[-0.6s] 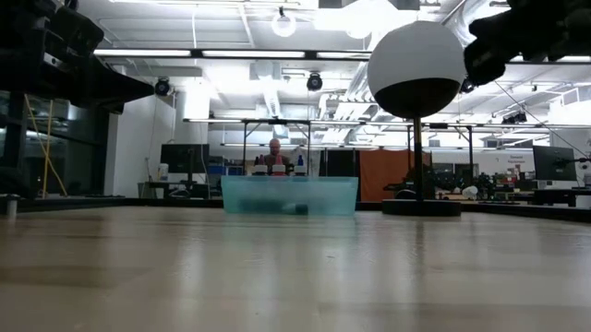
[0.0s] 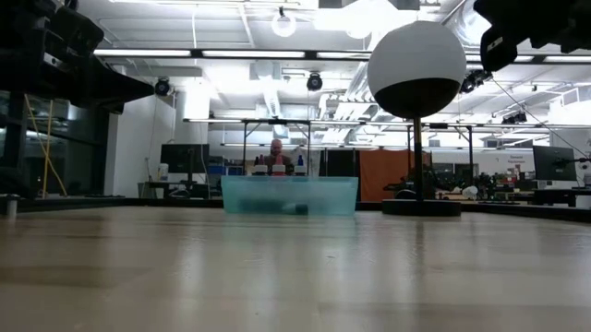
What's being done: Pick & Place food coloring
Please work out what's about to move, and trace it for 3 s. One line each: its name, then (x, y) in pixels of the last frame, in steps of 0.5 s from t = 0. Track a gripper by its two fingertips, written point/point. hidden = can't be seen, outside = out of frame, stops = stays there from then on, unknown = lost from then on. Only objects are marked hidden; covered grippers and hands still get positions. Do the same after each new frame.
robot's right gripper: (476, 1)/(476, 1) (474, 31)/(474, 31) (469, 46)/(469, 46) (468, 81)/(468, 81) (467, 92)/(467, 92) stops

